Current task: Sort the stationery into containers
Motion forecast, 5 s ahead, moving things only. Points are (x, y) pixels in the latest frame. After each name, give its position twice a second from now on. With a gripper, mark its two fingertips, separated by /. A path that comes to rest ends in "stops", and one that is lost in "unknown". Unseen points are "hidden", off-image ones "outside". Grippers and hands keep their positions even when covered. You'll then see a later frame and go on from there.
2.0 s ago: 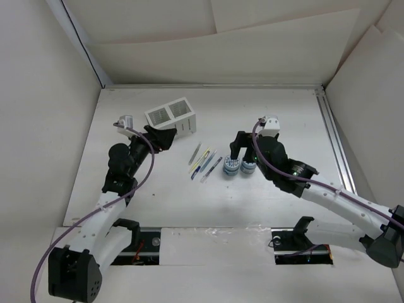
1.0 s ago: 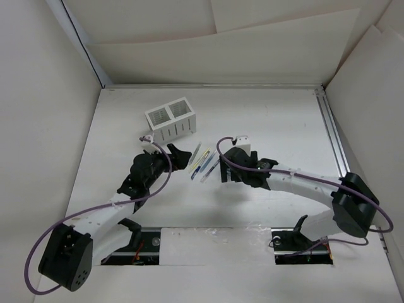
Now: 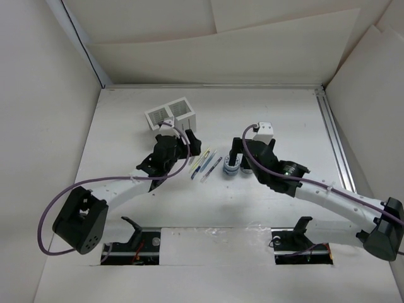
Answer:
robot's left gripper: (179, 144)/(200, 141) (189, 144)/(196, 144) (195, 142)/(203, 143) (196, 144)/(199, 144) (195, 138)/(196, 138) (176, 83)/(178, 83) (179, 84)/(181, 84) (174, 84)/(176, 83) (174, 94)/(185, 92) (199, 105)/(203, 105) (202, 149)/(210, 149)
robot's right gripper: (231, 152)/(254, 152) (237, 143)/(259, 145) (236, 146)/(258, 148) (238, 144)/(259, 147) (239, 144)/(260, 147) (238, 145)/(259, 148) (236, 145)/(257, 147) (236, 146)/(257, 148) (236, 146)/(257, 148) (239, 146)/(255, 147) (244, 145)/(255, 147)

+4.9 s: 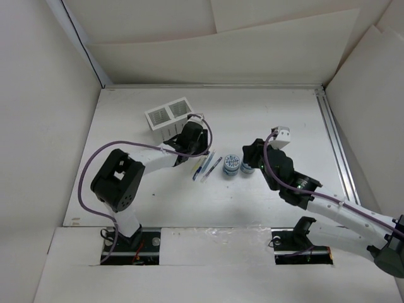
yellow pen: (200, 160) (200, 160) (200, 160) (201, 162) (197, 159) (186, 102) hidden hidden hidden (181, 107) (181, 107)
blue and white pen: (201, 166) (201, 166) (201, 166) (209, 168) (213, 170) stops
light blue pen: (208, 162) (208, 162) (208, 162) (213, 162) (216, 162) stops
dark pen with clear cap: (211, 170) (211, 170) (211, 170) (217, 171) stops
robot's left gripper: (199, 148)/(207, 148) (204, 150)/(208, 151) (204, 148)/(208, 148) (205, 146)/(206, 146) (200, 139)/(202, 139) (181, 82)/(183, 81) (176, 78)/(177, 77) (175, 79)/(176, 79) (172, 87)/(183, 85) (208, 116)/(210, 116) (214, 154)/(216, 154)

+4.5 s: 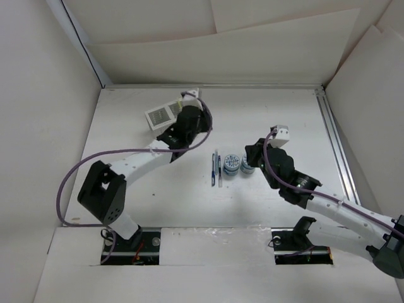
blue and white pen: (213, 170) (213, 170) (213, 169) (210, 162) (204, 127) (188, 98) hidden hidden hidden (184, 105) (184, 105)
robot's left gripper: (208, 116)/(210, 116) (214, 154)/(216, 154) (211, 155)/(214, 155) (211, 154)/(213, 154) (207, 133)/(209, 133) (175, 64)/(177, 63) (173, 77)/(175, 76) (176, 86)/(178, 85) (174, 70)/(179, 69) (213, 140)/(216, 141) (215, 147)/(220, 147)

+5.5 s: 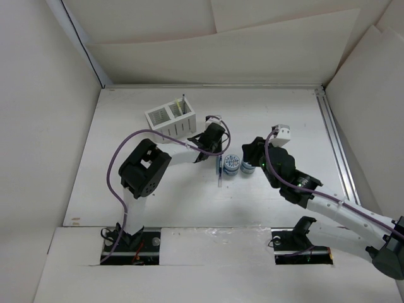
light blue pen: (218, 162) (211, 160) (194, 93) hidden hidden hidden hidden (180, 111) (180, 111) (180, 111) hidden
dark pen with clear cap: (220, 171) (220, 171) (220, 171) (220, 171) (220, 171) (220, 171) (220, 171) (220, 171) (220, 171) (218, 169) (206, 134)
robot's left gripper: (217, 149)/(220, 149) (212, 146)/(214, 146) (193, 77)/(195, 76) (173, 75)/(174, 75) (174, 84)/(176, 83) (171, 96)/(179, 94) (187, 77)/(190, 77) (223, 146)/(225, 146) (219, 156)/(224, 157) (220, 156)/(221, 156) (210, 130)/(211, 130)

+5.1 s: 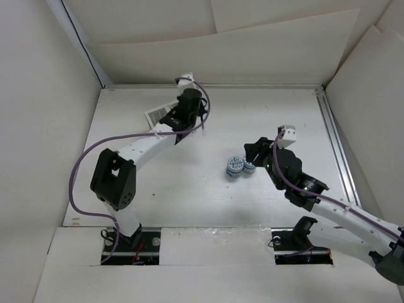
dark pen with clear cap: (202, 119) hidden hidden hidden (179, 105) stops
robot's left gripper: (199, 103)/(200, 103) (176, 80)/(177, 79) (173, 79)/(175, 79) (170, 86)/(180, 83) (193, 91)/(198, 90) (230, 155)/(244, 163) (227, 163)/(242, 173) (226, 161)/(240, 170) (226, 160)/(238, 167) (210, 154)/(223, 158) (177, 125)/(191, 122)
robot's right gripper: (246, 144)/(256, 145) (245, 144)/(255, 145) (244, 145)/(255, 146) (243, 145)/(255, 146) (249, 144)/(254, 144) (259, 138)/(276, 145) (259, 138)/(279, 145) (256, 140)/(275, 146) (255, 141)/(275, 147) (256, 140)/(275, 146) (252, 141)/(272, 147)

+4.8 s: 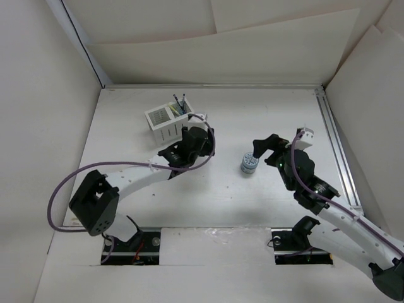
robot's left gripper: (198, 142)/(212, 143) (162, 107)/(176, 102) (154, 110)/(167, 104) (153, 112)/(166, 107) (151, 114)/(166, 108) (151, 106)/(165, 100) (155, 113)/(170, 107) (155, 118)/(169, 113) (150, 113)/(166, 106) stops
robot's right gripper: (255, 140)/(274, 146) (252, 142)/(271, 147) (251, 142)/(270, 147) (250, 142)/(270, 146) (250, 142)/(269, 146) stops

